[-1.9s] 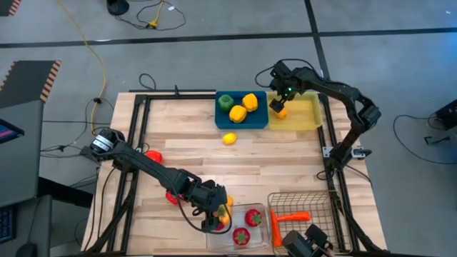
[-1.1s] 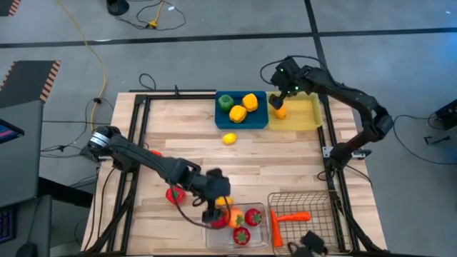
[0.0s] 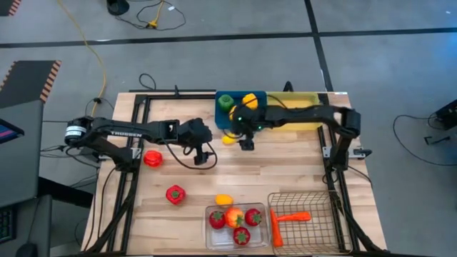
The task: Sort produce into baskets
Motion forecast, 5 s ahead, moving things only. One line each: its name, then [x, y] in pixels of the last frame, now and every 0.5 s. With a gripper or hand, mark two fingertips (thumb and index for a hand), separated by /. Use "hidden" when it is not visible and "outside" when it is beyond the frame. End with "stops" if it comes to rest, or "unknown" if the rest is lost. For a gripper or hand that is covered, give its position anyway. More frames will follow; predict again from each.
yellow lemon: [229, 138] hidden hidden hidden hidden [242, 124] [259, 114] [275, 104] [275, 104] [277, 113] [278, 121]
human hand on the right: outside outside outside outside outside [392, 18]/[386, 21] [403, 42]/[396, 45] [413, 78]/[406, 80] [396, 167]/[389, 168] outside outside
robot's right gripper: [237, 141]/[237, 125] [229, 150]/[227, 134] [230, 143]/[229, 129] [231, 146]/[229, 133] [231, 144]/[230, 135] [235, 138]/[234, 129] [254, 115]/[256, 106] [273, 108]/[277, 101] [275, 109]/[279, 102] [277, 115]/[282, 108] [277, 116]/[283, 107]

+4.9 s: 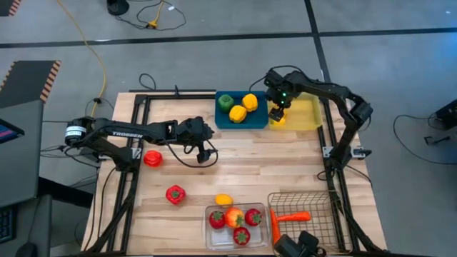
robot's left gripper: [214, 133]/[218, 150] [214, 147]/[215, 163] [200, 153]/[203, 168] [185, 171]/[189, 183] [180, 176]/[186, 189] [174, 184]/[181, 199] [174, 184]/[181, 199] [172, 183]/[180, 198] [173, 186]/[181, 202] [175, 183]/[183, 200] [177, 188]/[183, 205]

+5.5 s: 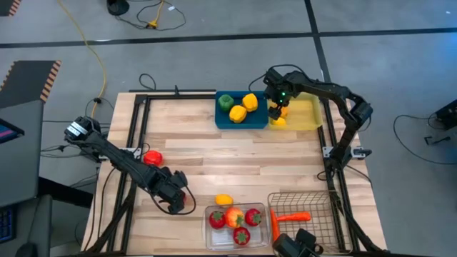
red bell pepper: hidden hidden hidden [205, 152] [217, 112] [221, 109] [223, 112] [226, 116] stops
robot's left gripper: [175, 186]/[182, 203] [175, 188]/[181, 203] [179, 189]/[184, 200] [203, 143]/[208, 155] [214, 109]/[221, 118] [217, 106]/[225, 114] [218, 106]/[226, 114] [219, 106]/[227, 118] [208, 105]/[214, 119] [183, 115]/[189, 130] [164, 136]/[171, 149]
robot's right gripper: [273, 114]/[280, 104] [273, 114]/[280, 104] [274, 111]/[281, 100] [269, 113]/[275, 101] [263, 125]/[267, 111] stops

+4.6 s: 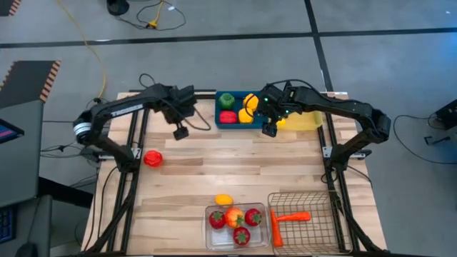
bright red tomato: [153, 158] [153, 158] [153, 158] [153, 158] [153, 160] [153, 161] [166, 156] [182, 175] [199, 199] [215, 223] [218, 229]
robot's left gripper: [178, 118]/[184, 133] [161, 139]/[169, 153] [150, 149]/[158, 163] [150, 149]/[157, 163] [151, 153]/[158, 166] [152, 156]/[158, 166] [163, 152]/[169, 162] [196, 150]/[200, 160] [212, 186]/[213, 198] [216, 221]/[218, 232] [214, 219]/[217, 232]

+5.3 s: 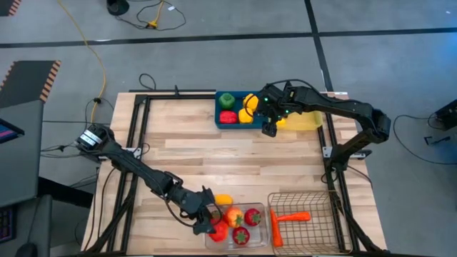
human hand on the right: outside outside outside outside outside outside outside outside [405, 141]/[405, 151] [377, 52]/[377, 61] [381, 26]/[383, 34]
robot's left gripper: [213, 218]/[216, 232] [215, 216]/[218, 230] [223, 195]/[226, 209] [214, 175]/[215, 193] [214, 179]/[210, 196] [216, 186]/[206, 199] [221, 190]/[210, 202] [226, 192]/[214, 202] [229, 193]/[218, 203] [234, 195]/[223, 205] [236, 194]/[227, 204]

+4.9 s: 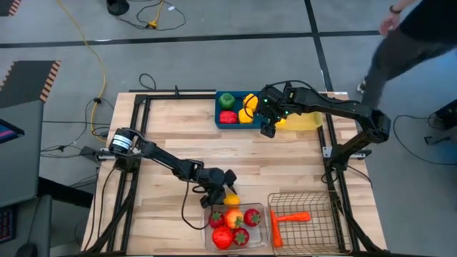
orange-yellow oval fruit: [231, 200] [233, 198] [236, 182] [237, 158] [235, 140] [237, 136] [238, 134] [239, 134] hidden hidden hidden
robot's left gripper: [236, 194]/[226, 204] [235, 193]/[229, 201] [237, 181]/[232, 189] [238, 150]/[236, 160] [234, 136]/[233, 146] [235, 131]/[236, 142] [236, 127]/[238, 138] [236, 127]/[238, 140] [231, 119]/[236, 133] stops
robot's right gripper: [260, 126]/[265, 113] [260, 126]/[265, 113] [260, 126]/[265, 113] [255, 128]/[261, 116] [240, 132]/[242, 124] [240, 137]/[242, 130] [238, 138]/[239, 132] [237, 140]/[238, 134] [237, 133]/[239, 127] [252, 107]/[257, 101] [278, 103]/[285, 98]

